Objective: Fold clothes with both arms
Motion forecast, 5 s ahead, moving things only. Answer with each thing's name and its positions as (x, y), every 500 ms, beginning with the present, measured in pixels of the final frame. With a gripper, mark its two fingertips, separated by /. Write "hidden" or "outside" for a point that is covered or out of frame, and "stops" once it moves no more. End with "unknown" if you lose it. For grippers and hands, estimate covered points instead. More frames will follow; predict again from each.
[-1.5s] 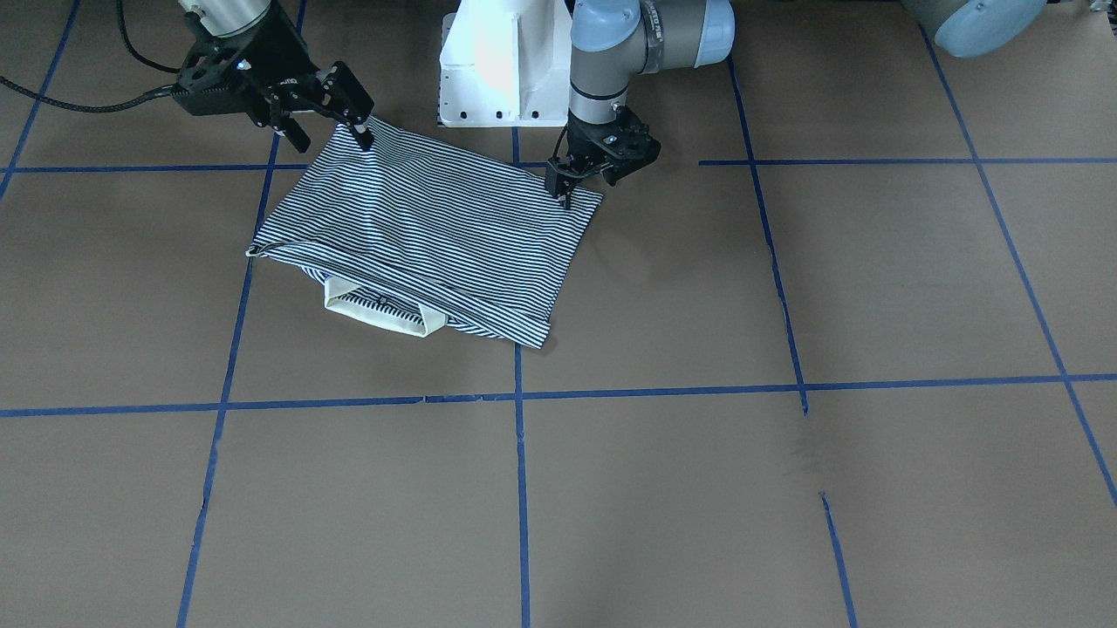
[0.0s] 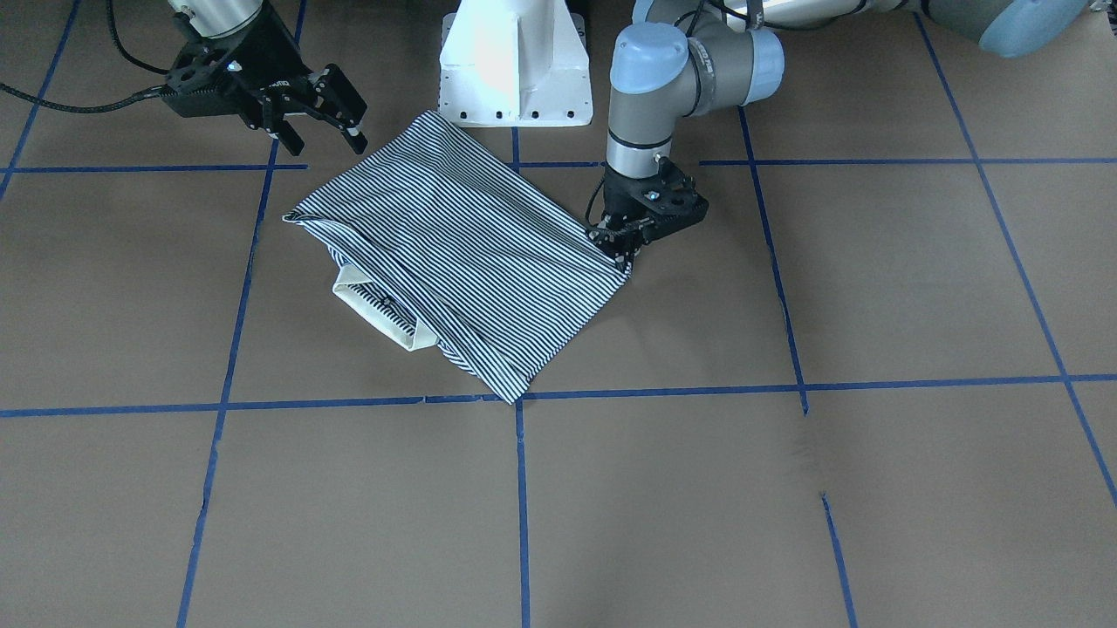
striped shirt with white collar: (459, 251) (483, 292) (508, 333) (521, 355) stops
robot's left gripper: (623, 271)/(622, 272) (627, 362)/(626, 362) (619, 450)/(618, 450) (632, 497)/(621, 499) (707, 501)/(643, 512) (733, 438)/(664, 445) (748, 369)/(678, 368) (746, 361)/(677, 359) stops
robot's right gripper: (362, 152)/(303, 155) (359, 162)/(300, 163) (359, 170)/(299, 170) (359, 173)/(300, 172) (383, 197)/(323, 195) (415, 248)/(352, 247) (472, 268)/(410, 264) (477, 257)/(418, 253) (465, 255)/(406, 251) (456, 255)/(398, 249) (440, 257)/(381, 251)

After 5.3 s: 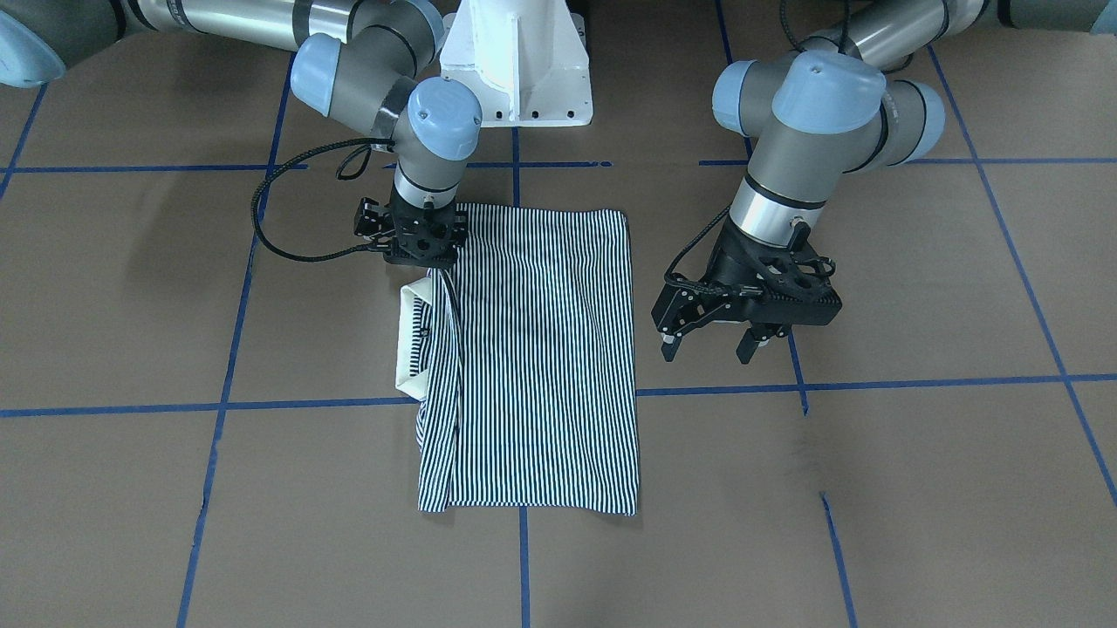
robot's left gripper: (736, 360)/(667, 357) (733, 359)/(664, 356) (733, 359)/(664, 356) (735, 360)/(666, 357) (736, 361)/(667, 358) (734, 361)/(665, 357) (731, 360)/(661, 356) (726, 359)/(656, 354) (725, 356)/(655, 351) (706, 305)/(646, 310) (661, 229)/(612, 249)
robot's right gripper: (427, 257)/(368, 250) (413, 250)/(352, 242) (445, 287)/(381, 287) (470, 332)/(407, 333) (460, 333)/(398, 333) (449, 331)/(387, 330) (430, 336)/(367, 334) (388, 346)/(323, 341) (420, 348)/(347, 347) (426, 283)/(349, 289) (438, 265)/(364, 271)

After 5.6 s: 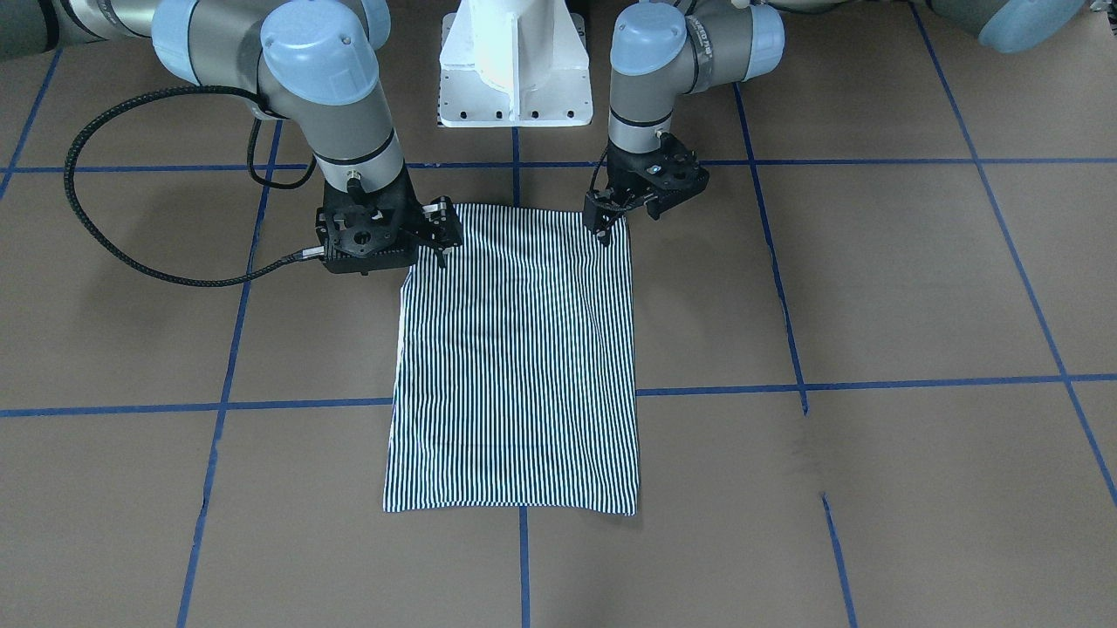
robot's left gripper: (648, 223)/(603, 247) (637, 222)/(594, 248) (636, 225)/(596, 248) (622, 234)/(606, 243) (613, 235)/(610, 236) (612, 231)/(609, 232) (609, 227)/(606, 228) (604, 222)/(600, 223) stops
robot's right gripper: (443, 265)/(371, 273) (441, 266)/(369, 273) (441, 266)/(369, 273) (440, 265)/(368, 273) (439, 265)/(368, 272) (477, 240)/(412, 231) (498, 232)/(453, 202) (489, 245)/(456, 206) stops

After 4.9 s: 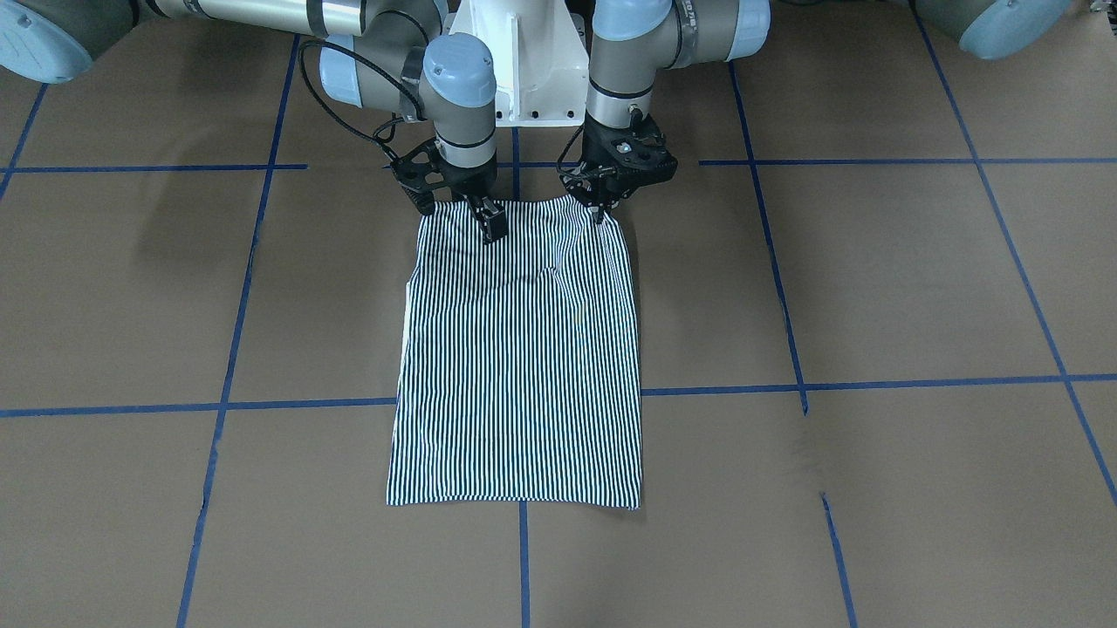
striped shirt with white collar: (517, 358) (517, 358) (517, 357) (517, 354) (517, 350) (519, 340) (525, 323) (530, 305) (532, 300) (533, 310) (536, 323)
robot's left gripper: (601, 221)/(598, 222) (600, 221)/(597, 222) (600, 221)/(597, 222) (599, 221)/(596, 222) (599, 221)/(595, 221) (596, 219)/(592, 220) (578, 182)/(575, 183) (577, 151)/(574, 152) (595, 175)/(592, 175) (602, 190)/(599, 191) (601, 223)/(598, 224)
robot's right gripper: (491, 245)/(461, 206) (489, 246)/(462, 208) (485, 243)/(466, 216) (484, 238)/(470, 219) (476, 231)/(474, 227) (479, 226)/(477, 222) (479, 205)/(477, 202) (476, 184)/(473, 181) (485, 197)/(481, 195) (483, 253)/(479, 251) (491, 294)/(487, 291)

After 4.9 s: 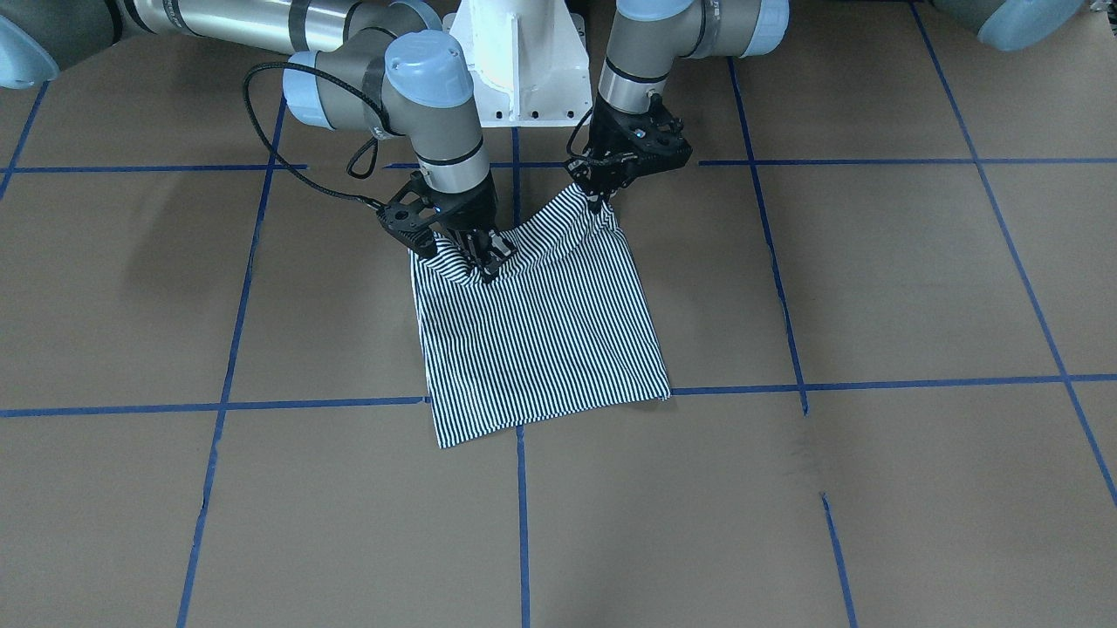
striped shirt with white collar: (536, 321) (537, 330) (538, 338) (539, 347) stops
robot's left gripper: (597, 211)/(594, 212) (650, 322)/(641, 326) (748, 385)/(697, 402) (759, 376)/(698, 391) (951, 400)/(874, 401) outside/(1088, 354) outside outside outside outside outside
robot's right gripper: (492, 284)/(488, 281) (501, 371)/(495, 366) (479, 475)/(436, 445) (426, 502)/(364, 467) (119, 470)/(29, 458) outside outside outside outside outside outside

